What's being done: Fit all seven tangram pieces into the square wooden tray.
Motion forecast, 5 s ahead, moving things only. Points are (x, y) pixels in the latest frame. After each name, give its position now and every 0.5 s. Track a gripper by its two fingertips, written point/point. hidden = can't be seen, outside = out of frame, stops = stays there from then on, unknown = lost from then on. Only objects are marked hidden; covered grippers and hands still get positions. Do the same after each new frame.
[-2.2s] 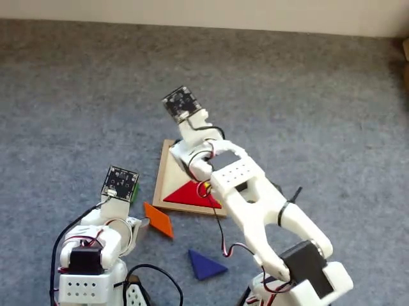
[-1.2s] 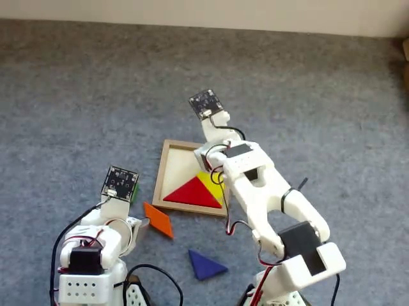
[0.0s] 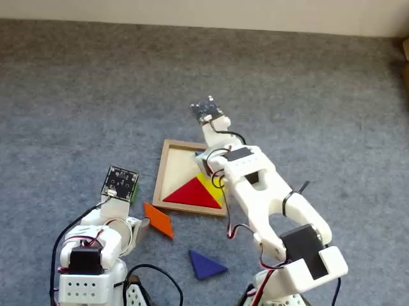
small tan triangle: hidden (257, 198) (257, 198) (257, 198) (257, 198) (257, 198) (256, 198) (255, 198) (250, 196) stops
right gripper: (206, 170)/(221, 163) (226, 164)/(243, 158) (239, 164)/(256, 163) (244, 168)/(261, 172) (246, 179)/(262, 183) (249, 183)/(263, 187) (248, 186)/(263, 191) (247, 190)/(262, 194) (246, 184)/(260, 190) (247, 179)/(261, 185) (245, 184)/(260, 189)

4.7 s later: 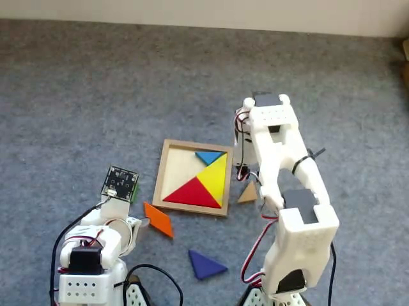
right gripper: (248, 177)/(261, 183) (243, 188)/(260, 193) (240, 195)/(259, 199) (239, 194)/(258, 199) (239, 193)/(257, 198) (240, 193)/(256, 198) (242, 191)/(255, 196) (235, 184)/(248, 188) (207, 180)/(221, 180) (180, 181)/(193, 179) (176, 178)/(190, 177)

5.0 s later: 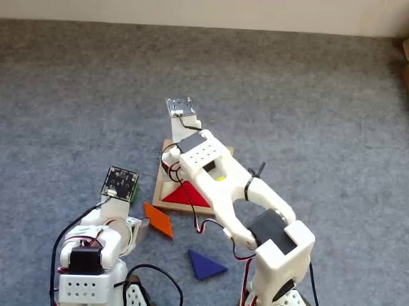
right gripper: (176, 178)/(190, 177) (175, 174)/(192, 174) (178, 171)/(195, 171) (182, 172)/(199, 171) (186, 173)/(204, 171) (197, 164)/(215, 164) (206, 159)/(224, 160) (216, 154)/(235, 156) (229, 160)/(251, 163) (251, 189)/(274, 195) (249, 213)/(271, 218)

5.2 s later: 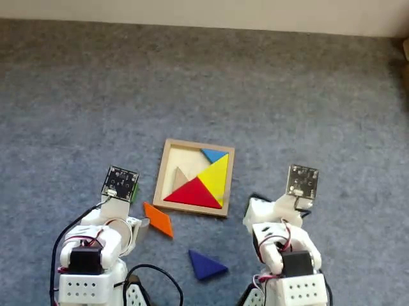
green square: (126, 191) (126, 191) (126, 191) (126, 191) (126, 191) (126, 190) (126, 190) (137, 183) (150, 175) (164, 167) hidden
left gripper: (128, 222)/(148, 221) (120, 216)/(140, 215) (110, 208)/(132, 207) (99, 196)/(121, 195) (101, 195)/(123, 199) (107, 193)/(130, 199) (114, 192)/(137, 198) (126, 183)/(148, 191) (140, 173)/(160, 182) (153, 163)/(171, 173) (179, 155)/(197, 164)

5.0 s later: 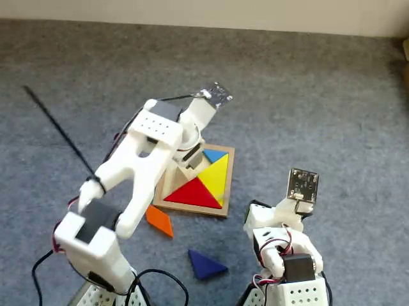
small tan triangle: (180, 180) (180, 180) (180, 180) (180, 180) (181, 178) (183, 175) (184, 174) stops
orange parallelogram: (158, 220) (158, 220) (158, 220) (158, 220) (158, 220) (158, 220) (157, 220) (156, 219) (152, 218) (145, 214) (146, 205)
left gripper: (179, 155)/(197, 164) (185, 159)/(203, 168) (174, 162)/(191, 171) (166, 170)/(181, 180) (171, 170)/(184, 180) (176, 171)/(187, 179) (165, 189)/(181, 196) (155, 208)/(175, 213) (146, 217)/(166, 221) (139, 212)/(154, 215) (140, 203)/(155, 207)

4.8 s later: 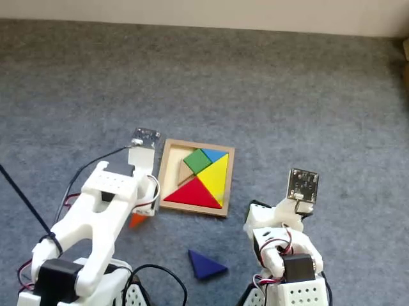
orange parallelogram: (141, 211) (153, 197) (158, 207) (160, 211) (161, 215) (162, 215) (161, 204) (164, 205) (165, 217) (161, 217) (155, 214)
left gripper: (135, 208)/(150, 212) (148, 194)/(163, 200) (152, 193)/(174, 200) (154, 199)/(174, 210) (154, 206)/(171, 222) (156, 209)/(167, 224) (156, 199)/(166, 211) (157, 194)/(169, 210) (156, 202)/(173, 221) (155, 212)/(171, 230) (150, 210)/(161, 221)

